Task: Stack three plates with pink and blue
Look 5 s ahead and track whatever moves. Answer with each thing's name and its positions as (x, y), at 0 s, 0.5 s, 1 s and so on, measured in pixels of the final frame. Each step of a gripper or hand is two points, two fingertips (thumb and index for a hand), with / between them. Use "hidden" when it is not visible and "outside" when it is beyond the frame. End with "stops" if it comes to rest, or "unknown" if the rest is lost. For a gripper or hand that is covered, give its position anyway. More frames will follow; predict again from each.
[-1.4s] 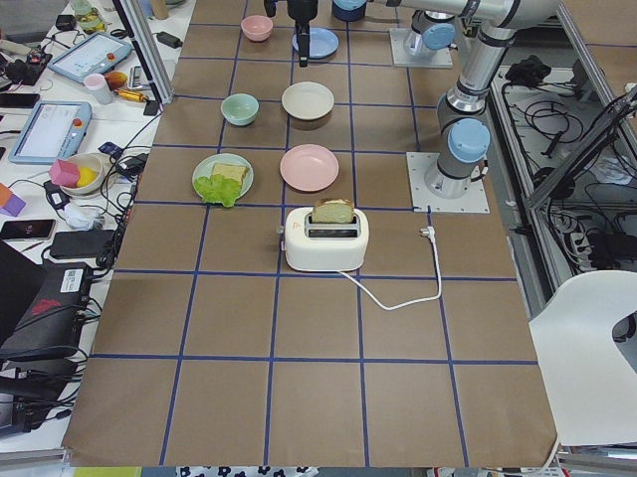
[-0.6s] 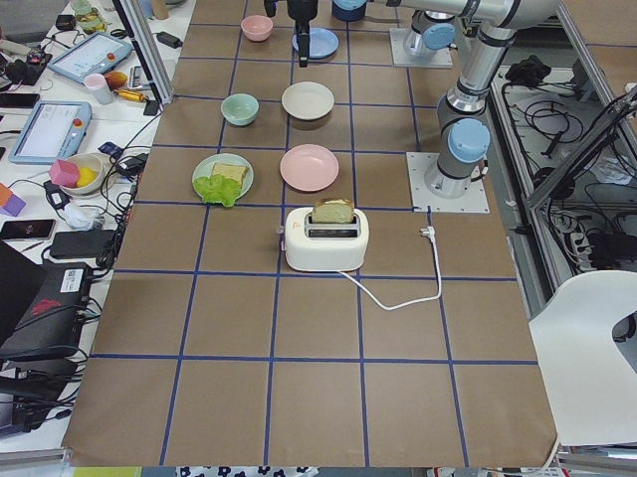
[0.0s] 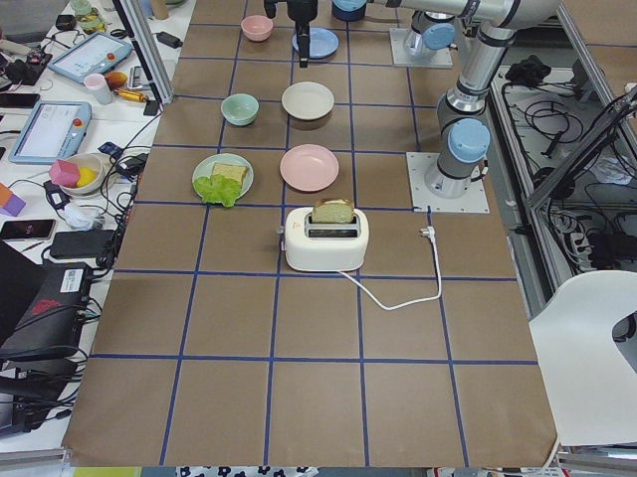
pink plate: (310, 167) (310, 167) (310, 167) (310, 167) (310, 167) (310, 167) (309, 167) (308, 166) (305, 162) (300, 152) (295, 121)
robot's left gripper: (303, 68)/(301, 49) (303, 71)/(301, 51) (302, 71)/(301, 51) (303, 74)/(302, 54) (302, 100)/(301, 82) (305, 134)/(305, 116) (308, 150)/(309, 134) (308, 151)/(309, 142) (308, 147)/(308, 146) (303, 133)/(303, 132) (297, 102)/(297, 101)
robot's right gripper: outside outside outside outside outside outside outside (304, 1)/outside (309, 10)/outside (311, 20)/(309, 9) (311, 26)/(310, 16)

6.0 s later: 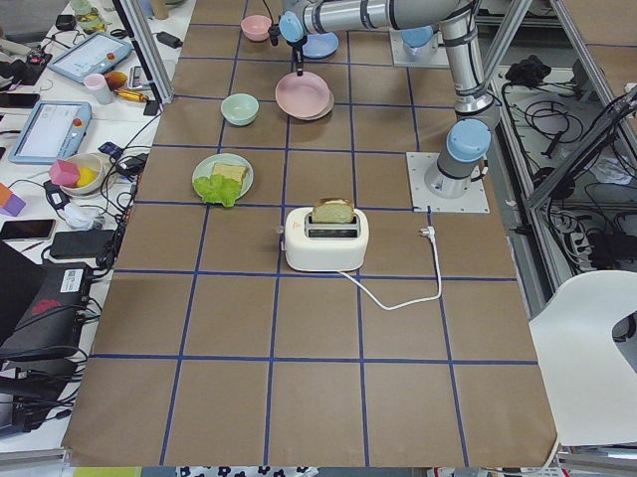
blue plate: (316, 43) (316, 43) (316, 43) (316, 43) (312, 39) (309, 36) (305, 32) (300, 38) (295, 44) (289, 51) (294, 62)
robot's left gripper: (301, 76)/(300, 76) (305, 79)/(305, 78) (305, 80)/(304, 76) (294, 71)/(292, 57) (280, 73)/(278, 56) (280, 75)/(279, 56) (291, 60)/(291, 40) (294, 66)/(293, 46) stops
robot's right gripper: (312, 31)/(312, 24) (313, 32)/(312, 27) (313, 32)/(313, 28) (313, 33)/(313, 30) (313, 31)/(313, 30) (309, 25)/(309, 25) (306, 18)/(306, 17) (304, 19)/(304, 19) (299, 25)/(299, 25) (296, 35)/(297, 35) (297, 45)/(298, 45)

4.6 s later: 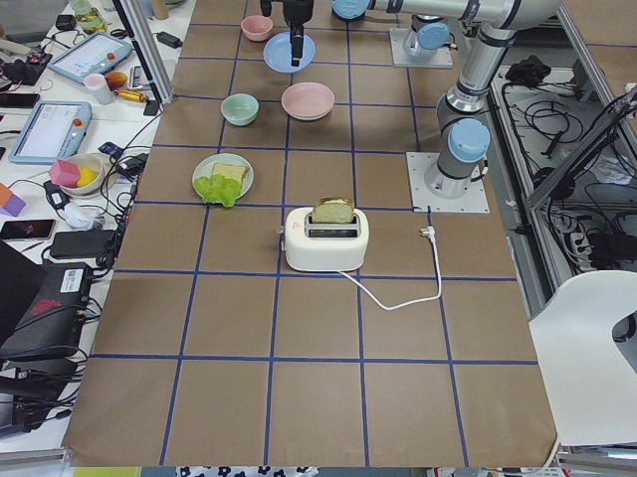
blue plate: (289, 52) (295, 64) (301, 76) (306, 85) (310, 91) (309, 93) (307, 94) stops
robot's right gripper: (296, 37)/(297, 36) (298, 48)/(299, 47) (309, 61)/(309, 61) (314, 71)/(314, 71) (317, 77)/(317, 77) (316, 78)/(316, 77) (312, 79)/(313, 78) (310, 79)/(311, 76) (303, 74)/(307, 65) (291, 47)/(293, 37) (292, 14)/(292, 1)

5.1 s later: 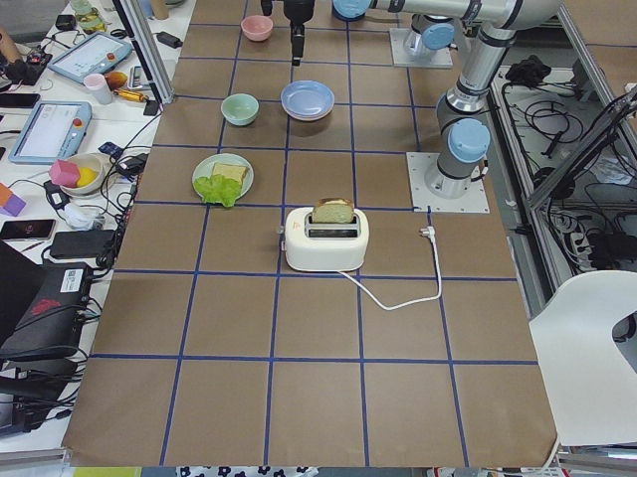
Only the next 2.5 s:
human hand: outside (22, 22)/(28, 29) (38, 21)/(47, 22) (58, 19)/(71, 14) stops
robot's right gripper: (294, 7)/outside outside outside stops

